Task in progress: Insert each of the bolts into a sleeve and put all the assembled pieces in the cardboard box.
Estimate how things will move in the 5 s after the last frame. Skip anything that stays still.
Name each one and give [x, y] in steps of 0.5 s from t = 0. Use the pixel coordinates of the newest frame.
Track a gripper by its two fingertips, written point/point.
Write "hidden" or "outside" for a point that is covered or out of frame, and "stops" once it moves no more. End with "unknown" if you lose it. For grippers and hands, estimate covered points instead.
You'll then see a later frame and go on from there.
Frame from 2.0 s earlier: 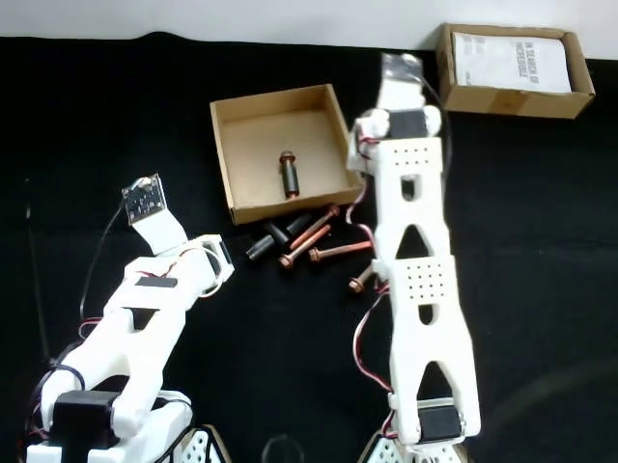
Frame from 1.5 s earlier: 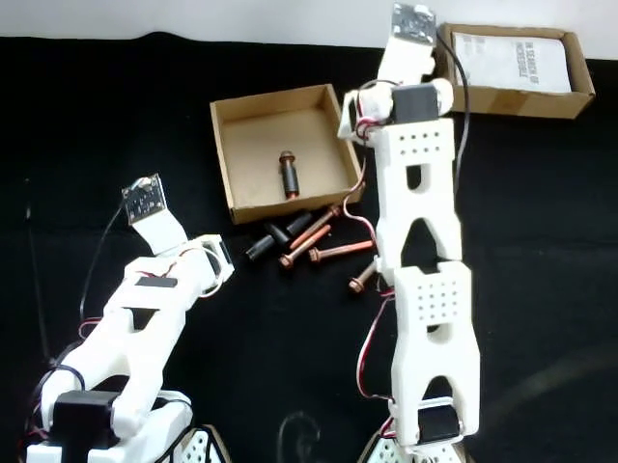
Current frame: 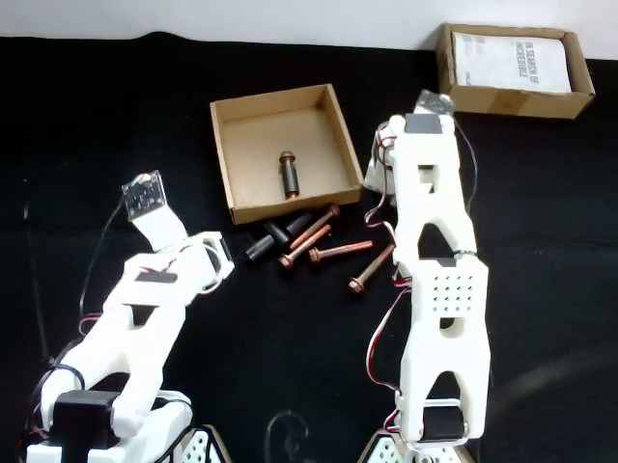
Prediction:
black sleeve: hidden hidden hidden hidden hidden [511, 71] [568, 179] [509, 221] [522, 235] [543, 248] [546, 250]
left gripper: [198, 268]/[205, 270] [198, 267]/[205, 269] [198, 267]/[205, 269] [198, 267]/[205, 269] [198, 267]/[205, 269] [201, 266]/[207, 269] [227, 249]/[234, 254] [285, 228]/[296, 238] [337, 265]/[358, 286] [336, 253]/[348, 283] [356, 259]/[363, 293]
right gripper: [392, 196]/[420, 200] [400, 195]/[417, 198] [419, 163]/[437, 167] [439, 132]/[457, 137] [443, 64]/[472, 73] [484, 65]/[525, 86] [544, 163]/[583, 189] [481, 218]/[520, 232] [501, 228]/[533, 244] [524, 240]/[553, 259] [527, 243]/[555, 262]

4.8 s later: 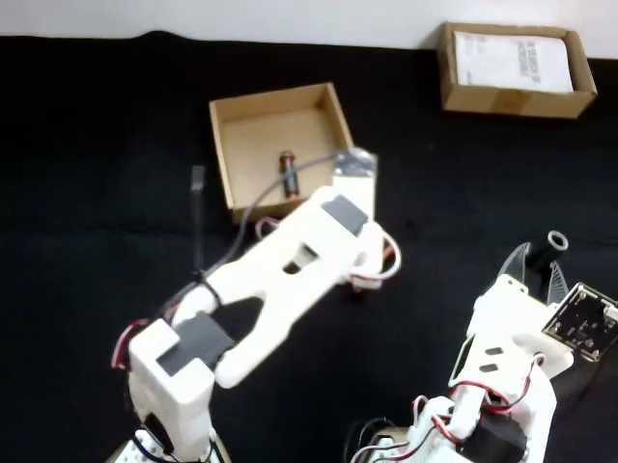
black sleeve: [547, 251] [545, 250] [545, 250] [537, 250] [530, 250] [525, 251] [523, 252] [521, 254] [483, 244] [429, 231] [398, 231]
copper bolt: [372, 268] hidden hidden hidden hidden [375, 219] [368, 220] [362, 221] [371, 209] hidden [303, 87]
copper bolt: hidden [341, 251] hidden hidden hidden hidden hidden hidden hidden hidden [325, 224]
left gripper: [346, 254]/[355, 288] [372, 267]/[376, 299] [356, 253]/[365, 282] [358, 233]/[361, 253] [360, 213]/[358, 225] [360, 200]/[354, 208] [359, 199]/[352, 206] [357, 198]/[349, 205] [373, 185]/[365, 191] [384, 134]/[380, 146] [320, 91]/[343, 113]
right gripper: [527, 243]/[556, 262] [526, 243]/[553, 261] [526, 243]/[553, 261] [519, 243]/[546, 261] [511, 244]/[538, 261] [506, 245]/[533, 261] [504, 246]/[531, 263] [502, 248]/[530, 265] [464, 241]/[494, 256] [411, 231]/[440, 240] [382, 233]/[411, 237]

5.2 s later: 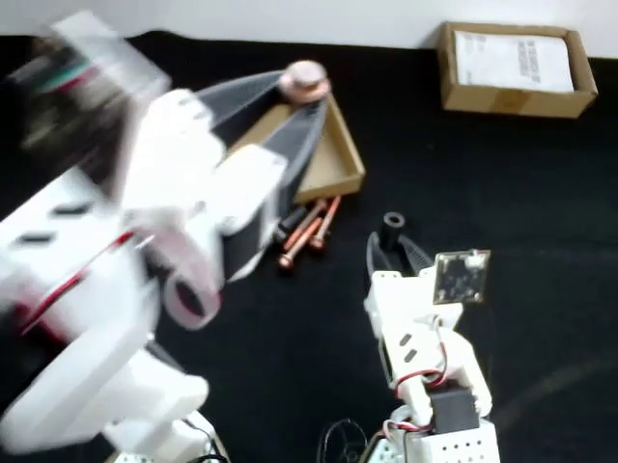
black sleeve: [389, 231] [389, 231] [379, 231] [368, 231] [367, 232] [367, 232] [367, 232] [366, 232] [368, 225] [381, 185] [387, 91]
copper bolt: [303, 87] [225, 184] [296, 159] [367, 134] [389, 149] [380, 179] [377, 195] [370, 215] [370, 214] [384, 175] [390, 82]
left gripper: [288, 75]/[323, 102] [210, 171]/[241, 201] [283, 149]/[311, 172] [355, 127]/[380, 143] [379, 141]/[402, 156] [372, 171]/[392, 184] [368, 186]/[414, 215] [351, 211]/[425, 255] [309, 215]/[385, 251] [229, 204]/[280, 221] [161, 219]/[172, 222]
right gripper: [374, 234]/[402, 237] [374, 234]/[402, 237] [363, 236]/[391, 236] [351, 238]/[380, 234] [351, 240]/[378, 237] [351, 240]/[380, 238] [351, 240]/[380, 238] [350, 237]/[378, 235] [351, 227]/[380, 226] [363, 187]/[394, 188] [367, 96]/[399, 99]

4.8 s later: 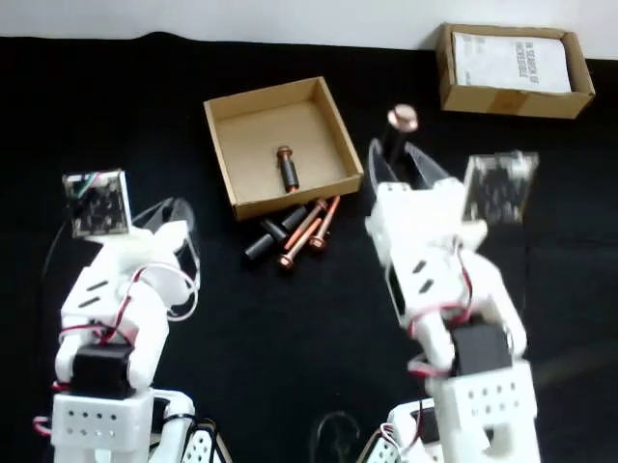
black sleeve: [395, 139] [368, 36] [323, 8] hidden hidden hidden hidden hidden [304, 171] stops
copper bolt: [399, 128] [370, 28] [324, 3] hidden hidden hidden hidden hidden [302, 164] stops
left gripper: [172, 200]/[184, 203] [152, 241]/[161, 243] [157, 249]/[166, 251] [158, 254]/[168, 256] stops
right gripper: [376, 142]/[408, 145] [348, 45]/[380, 48] [309, 36]/[336, 38] [311, 109]/[333, 107] [304, 143]/[326, 137] [292, 152]/[318, 141] [280, 172]/[308, 156] [272, 236]/[286, 212] [264, 257]/[271, 231] [261, 253]/[265, 230] [259, 246]/[261, 227]

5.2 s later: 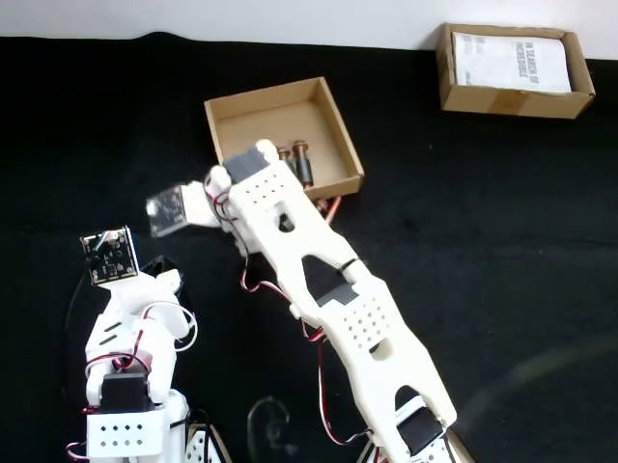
black sleeve: hidden hidden hidden [482, 64] [470, 221] [470, 301] hidden hidden hidden hidden hidden
left gripper: [158, 257]/[168, 258] [158, 257]/[168, 258] [158, 257]/[168, 258] [188, 241]/[197, 244] [196, 221]/[205, 224] [263, 171]/[272, 175] [323, 182]/[330, 191] [322, 187]/[328, 198] [320, 192]/[325, 205] [319, 197]/[323, 212] [316, 194]/[322, 212]
right gripper: [258, 243]/[259, 226] [274, 176]/[280, 159] [372, 89]/[391, 82] [465, 81]/[499, 77] [452, 231]/[490, 230] [452, 304]/[488, 307] [441, 328]/[474, 327] stops

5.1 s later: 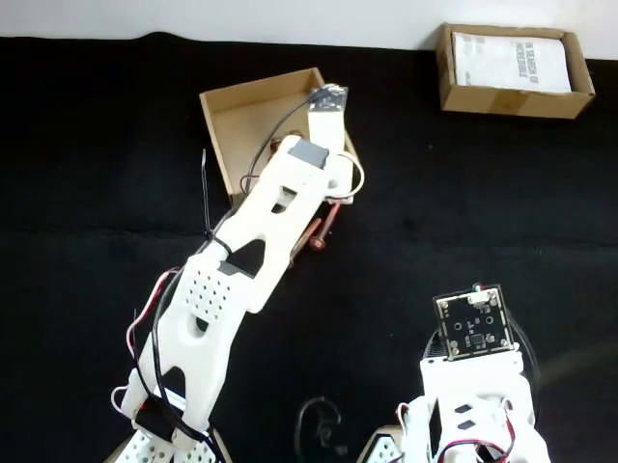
copper bolt: [326, 224] [355, 258] [370, 284] [370, 293] [370, 299] hidden hidden hidden [338, 245] stops
left gripper: [316, 193]/[322, 212] [356, 236]/[362, 258] [376, 249]/[378, 269] [369, 277]/[369, 298] [370, 297]/[369, 317] [377, 299]/[378, 317] [368, 285]/[371, 303] [349, 254]/[354, 271] [323, 223]/[333, 238] [309, 217]/[324, 233] [305, 218]/[323, 235]

